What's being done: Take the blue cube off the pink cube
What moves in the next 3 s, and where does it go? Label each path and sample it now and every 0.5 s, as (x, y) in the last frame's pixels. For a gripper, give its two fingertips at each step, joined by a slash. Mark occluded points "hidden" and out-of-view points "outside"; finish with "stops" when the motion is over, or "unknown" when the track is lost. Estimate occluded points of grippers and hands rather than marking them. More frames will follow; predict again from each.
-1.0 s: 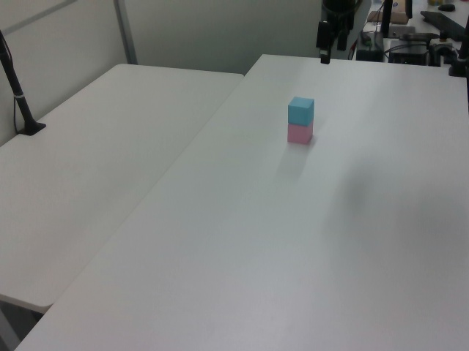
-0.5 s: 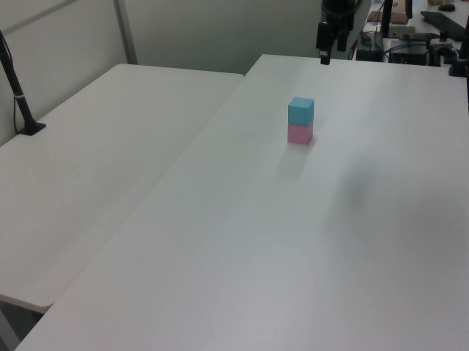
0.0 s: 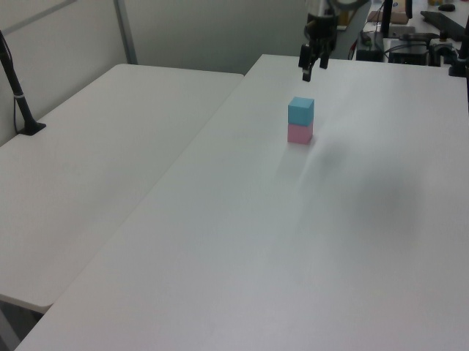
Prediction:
blue cube: (301, 111) (301, 111) (301, 110) (306, 111) (331, 129) (337, 139) (338, 141)
gripper: (324, 70)/(308, 82) (316, 93)/(302, 108) (308, 103)/(299, 114) (311, 99)/(304, 108) (339, 124)/(333, 135) (339, 116)/(331, 134) (327, 80)/(314, 97)

